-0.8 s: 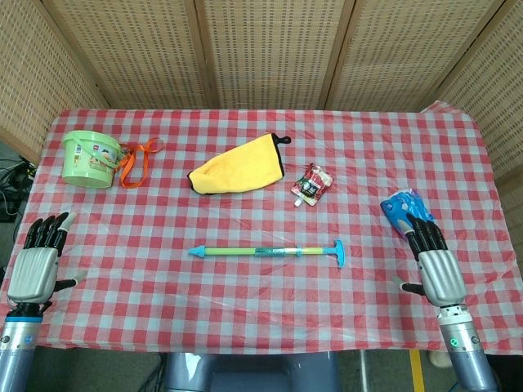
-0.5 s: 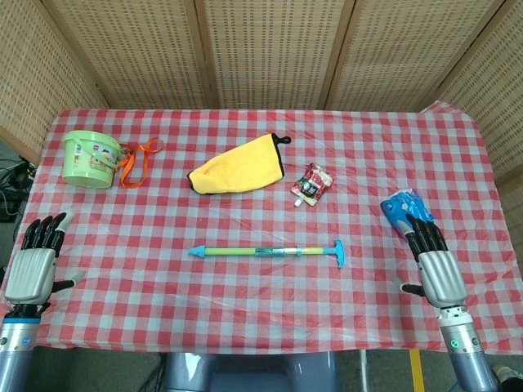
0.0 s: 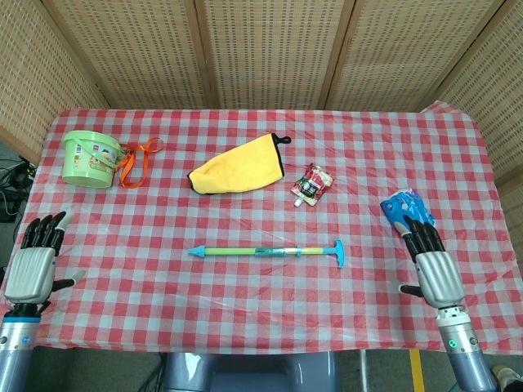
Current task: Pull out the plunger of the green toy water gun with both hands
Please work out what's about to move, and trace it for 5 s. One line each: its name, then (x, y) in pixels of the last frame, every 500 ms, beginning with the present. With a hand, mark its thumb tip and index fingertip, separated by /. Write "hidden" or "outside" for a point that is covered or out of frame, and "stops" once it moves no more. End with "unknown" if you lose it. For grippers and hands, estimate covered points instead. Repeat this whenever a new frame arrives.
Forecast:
green toy water gun: (266, 252) (266, 252) (266, 252) (266, 252) (266, 252) (267, 253) (266, 258) (261, 253) (254, 235) (250, 226) (251, 224)
left robot hand: (83, 271)/(72, 212) (81, 269)/(69, 212) (82, 269)/(70, 211) (83, 269)/(70, 210) (83, 268)/(71, 209) (83, 267)/(72, 208) (87, 268)/(76, 210) (100, 262)/(93, 209) (129, 246)/(129, 204) (156, 236)/(159, 205) (169, 234)/(173, 207)
right robot hand: (392, 280)/(395, 223) (376, 275)/(373, 222) (350, 267)/(345, 231) (330, 261)/(324, 239) (331, 260)/(326, 240) (332, 260)/(330, 244) (334, 256)/(332, 241) (333, 248)/(332, 234) (327, 236)/(326, 222) (323, 232)/(323, 217) (324, 232)/(325, 217)

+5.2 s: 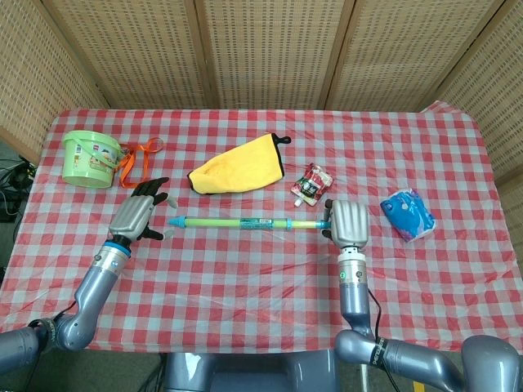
green toy water gun: (253, 224) (257, 225) (257, 226) (258, 226) (253, 225) (252, 224) (256, 222) (261, 225) (266, 231) (271, 233) (275, 236)
left robot hand: (172, 233)/(177, 207) (182, 233)/(188, 204) (193, 234)/(196, 209) (194, 231)/(195, 216) (177, 234)/(179, 219) (157, 236)/(157, 221) (149, 237)/(148, 222) (146, 240)/(149, 212) (142, 245)/(144, 195) (129, 246)/(121, 191) (121, 247)/(111, 191)
right robot hand: (325, 232)/(326, 217) (331, 234)/(332, 219) (329, 235)/(331, 220) (330, 237)/(331, 222) (339, 233)/(342, 218) (358, 227)/(360, 213) (374, 224)/(377, 210) (379, 228)/(383, 210) (380, 236)/(386, 206) (386, 240)/(397, 191) (391, 241)/(398, 187)

